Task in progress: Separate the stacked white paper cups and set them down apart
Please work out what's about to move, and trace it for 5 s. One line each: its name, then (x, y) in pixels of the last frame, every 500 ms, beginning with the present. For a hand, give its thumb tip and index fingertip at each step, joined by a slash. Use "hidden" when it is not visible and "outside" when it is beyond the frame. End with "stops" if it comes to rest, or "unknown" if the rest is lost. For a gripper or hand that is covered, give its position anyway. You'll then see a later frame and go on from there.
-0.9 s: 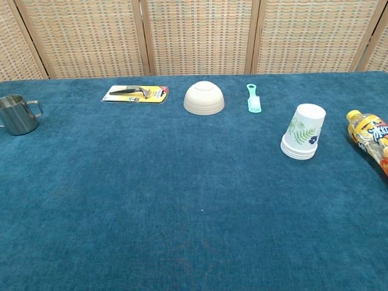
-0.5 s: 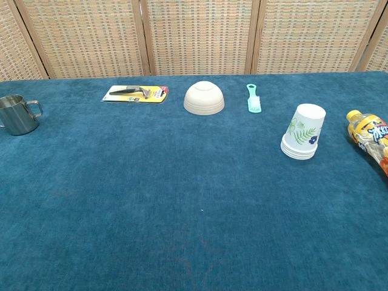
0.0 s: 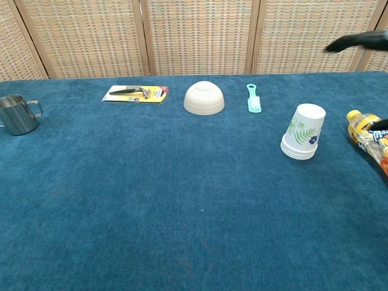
single white floral paper cup: (304, 129) (304, 129) (303, 129) (302, 127) (276, 103) (223, 78) (182, 66) (173, 62) (177, 62) (185, 63) (210, 63)
stack of white floral paper cups: (302, 134) (302, 134) (302, 134) (299, 131) (271, 108) (217, 82) (175, 69) (165, 64) (169, 64) (168, 65) (145, 71)
left robot hand: outside outside outside outside outside (65, 41)/(64, 0) (104, 54)/(107, 12) (136, 68)/(145, 30) (145, 66)/(152, 44) (145, 57)/(152, 44) (122, 49)/(130, 42)
right robot hand: (369, 128)/(325, 50) (286, 130)/(261, 93) (301, 131)/(280, 103) (306, 129)/(291, 108) (284, 102)/(275, 81) (232, 72)/(234, 50) (189, 55)/(199, 42) (179, 49)/(190, 42) (183, 51)/(194, 43) (192, 53)/(203, 46) (218, 54)/(227, 45)

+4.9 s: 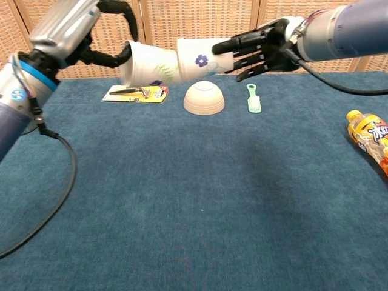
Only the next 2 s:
single white floral paper cup: (204, 59) (232, 80) (260, 96) (279, 95) (278, 94)
stack of white floral paper cups: (153, 65) (112, 96) (76, 123) (66, 136) (67, 137)
left robot hand: (129, 45)/(136, 41) (94, 64)/(107, 46) (61, 79)/(76, 42) (36, 74)/(47, 8) outside
right robot hand: (212, 49)/(224, 42) (240, 75)/(242, 59) (269, 94)/(262, 66) (315, 90)/(302, 37) (376, 87)/(364, 34)

